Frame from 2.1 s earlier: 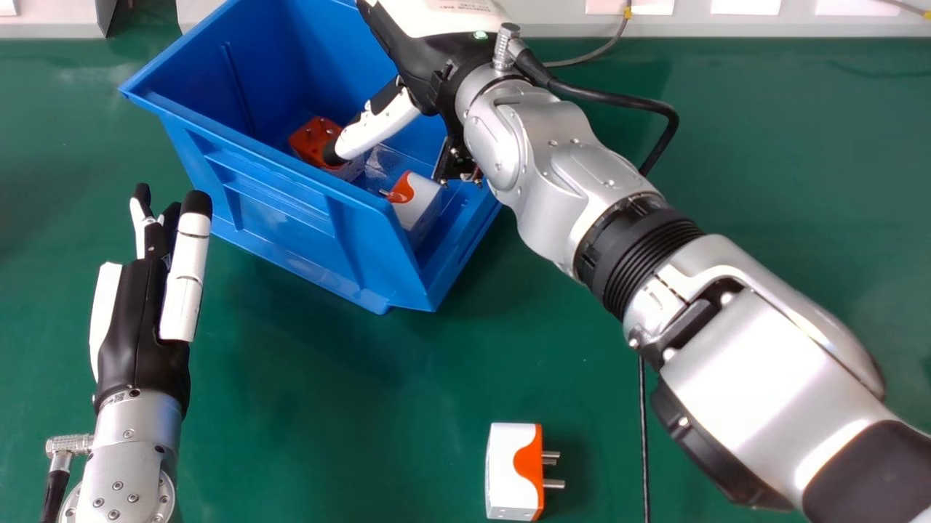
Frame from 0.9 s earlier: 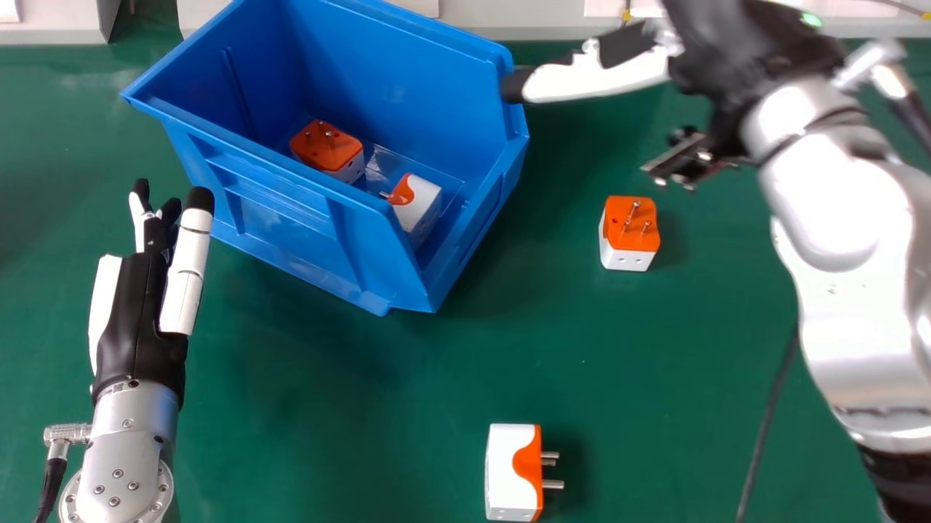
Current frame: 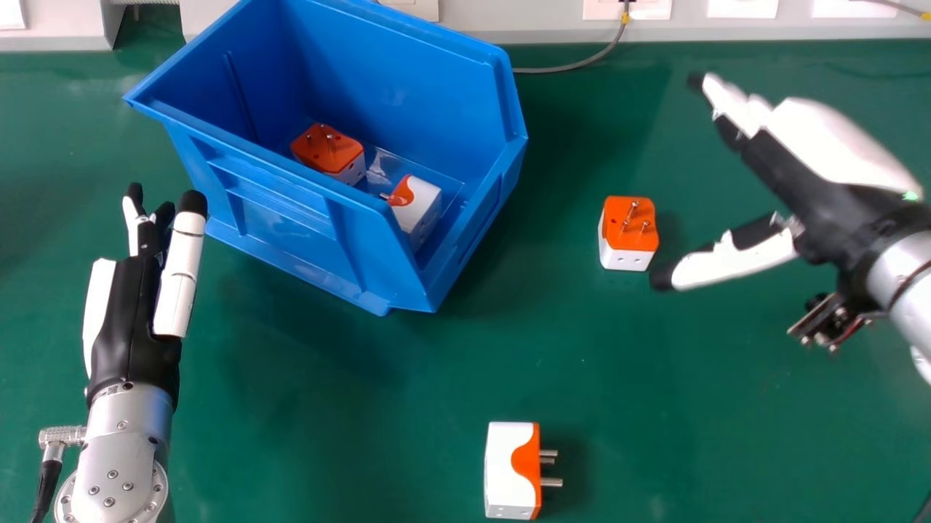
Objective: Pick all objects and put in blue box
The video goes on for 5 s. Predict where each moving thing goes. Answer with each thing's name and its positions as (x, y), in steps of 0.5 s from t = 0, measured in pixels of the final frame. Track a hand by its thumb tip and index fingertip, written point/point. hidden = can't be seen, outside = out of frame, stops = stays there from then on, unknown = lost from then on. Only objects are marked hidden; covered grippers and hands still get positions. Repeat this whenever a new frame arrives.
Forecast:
left robot hand: (193, 198)/(135, 190) (192, 195)/(134, 186) (191, 192)/(132, 182) (189, 190)/(129, 178) (185, 192)/(125, 181) (181, 195)/(120, 184) (178, 198)/(117, 185) stops
right robot hand: (659, 278)/(695, 81) (644, 281)/(670, 107) (630, 284)/(645, 132) (621, 289)/(625, 156) (625, 304)/(614, 184) (629, 303)/(614, 190) (624, 300)/(615, 193) (623, 295)/(616, 197) (642, 290)/(620, 208) (644, 286)/(627, 209) (639, 277)/(629, 196)

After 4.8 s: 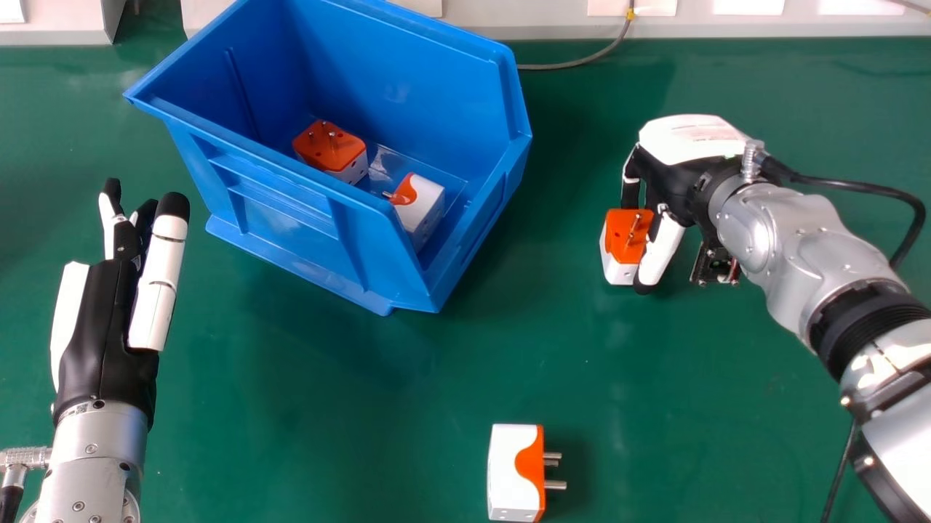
orange and white plug adapter: (627, 247) (621, 222) (576, 159) (518, 98) (418, 65) (367, 89) (362, 135) (367, 159) (387, 149) stops
left robot hand: (173, 199)/(112, 185) (172, 202)/(111, 187) (178, 200)/(117, 187) (185, 196)/(124, 186) (193, 191)/(131, 182) (197, 191)/(135, 181) (200, 190)/(139, 178) (203, 189)/(142, 176) (205, 189)/(144, 177) (203, 186)/(141, 174) (199, 182)/(138, 170)
right robot hand: (643, 285)/(630, 209) (633, 264)/(627, 177) (590, 209)/(582, 107) (535, 155)/(527, 41) (439, 121)/(437, 8) (386, 135)/(370, 30) (383, 148)/(368, 40) (374, 143)/(368, 35) (354, 114)/(370, 6) (452, 167)/(480, 4) (579, 241)/(617, 9)

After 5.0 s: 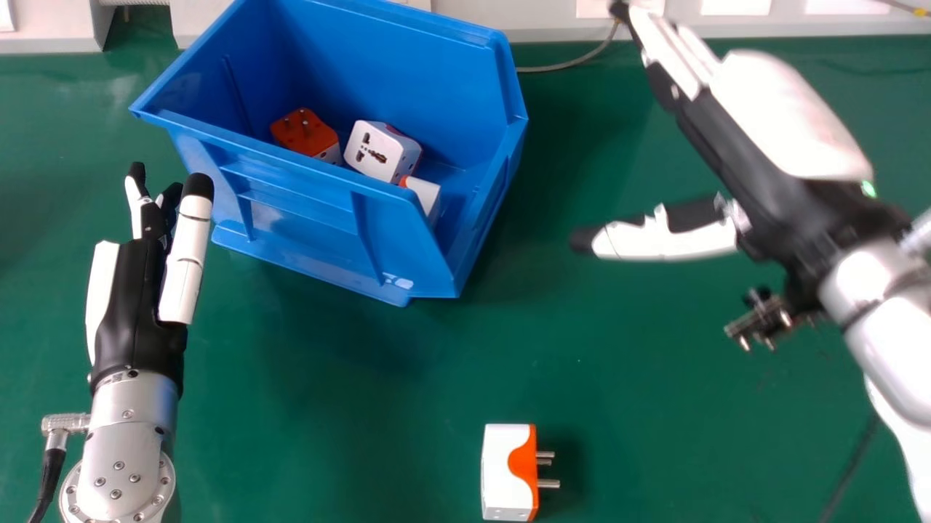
orange and white plug adapter: (515, 472) (515, 472) (515, 472) (515, 472) (514, 471) (512, 465) (512, 459) (518, 454) (523, 457) (550, 408) (582, 347)
left robot hand: (199, 182)/(138, 170) (198, 213)/(135, 200) (195, 232)/(130, 218) (192, 228)/(126, 215) (189, 225)/(123, 212) (187, 223)/(121, 211) (186, 220)/(120, 208) (186, 217)/(119, 205) stops
right robot hand: (579, 241)/(617, 9) (568, 394)/(594, 169) (543, 510)/(560, 293) (529, 518)/(521, 345) (519, 522)/(495, 380) (514, 522)/(488, 382) (505, 514)/(486, 377) (522, 509)/(500, 400) (532, 513)/(509, 408) (558, 466)/(539, 359) (589, 405)/(574, 298)

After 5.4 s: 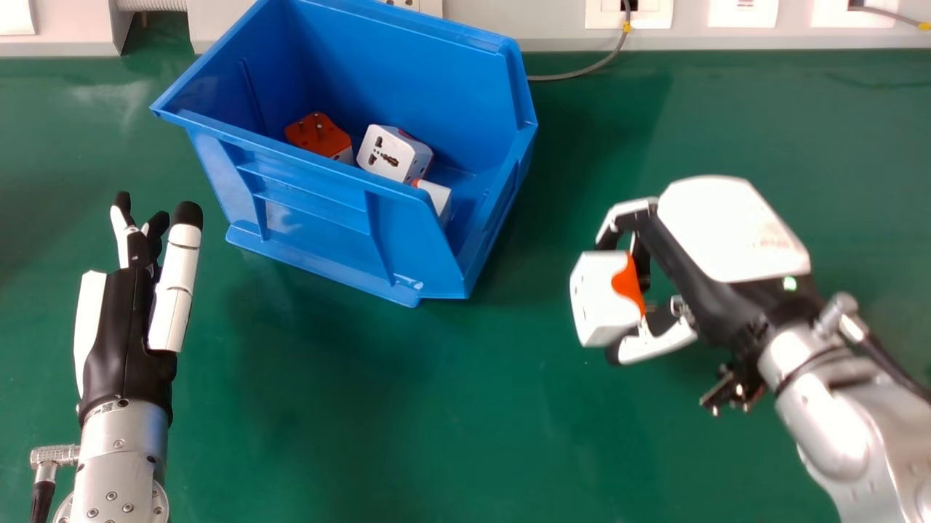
orange and white plug adapter: (608, 298) (558, 192) (496, 138) (435, 125) (412, 127) (398, 120) hidden hidden hidden hidden hidden
left robot hand: (189, 209)/(124, 199) (191, 205)/(125, 194) (190, 205)/(125, 194) (188, 207)/(125, 196) (192, 202)/(128, 191) (197, 200)/(132, 188) (201, 200)/(137, 188) stops
right robot hand: (614, 356)/(602, 248) (567, 248)/(549, 139) (510, 193)/(486, 86) (456, 180)/(425, 76) (441, 184)/(402, 81) (419, 176)/(387, 71) (399, 169)/(373, 59) (428, 157)/(377, 55) (486, 181)/(459, 80) (549, 212)/(560, 112) (613, 244)/(661, 143)

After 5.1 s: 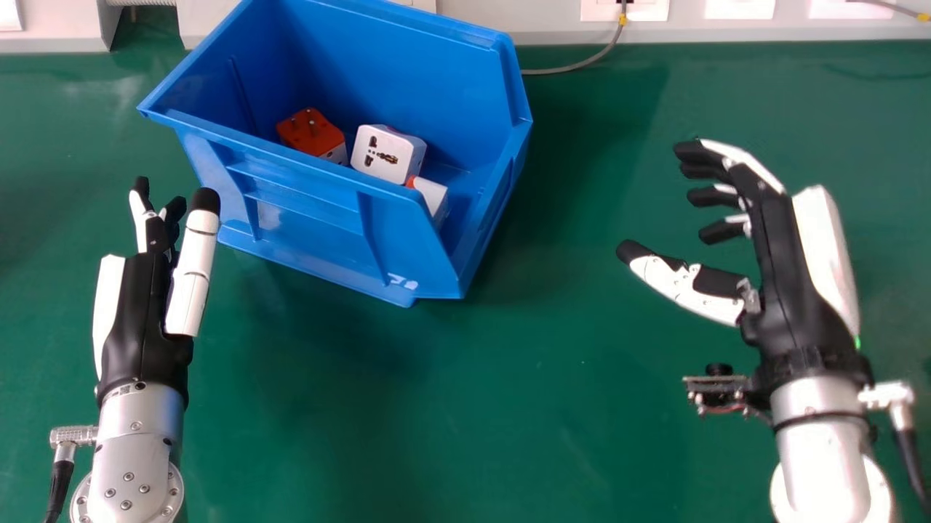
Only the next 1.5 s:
left robot hand: (207, 196)/(141, 183) (186, 221)/(124, 208) (166, 245)/(106, 232) (141, 296)/(99, 270)
right robot hand: (626, 250)/(681, 150) (663, 256)/(689, 189) (700, 263)/(697, 228) (733, 269)/(722, 227)

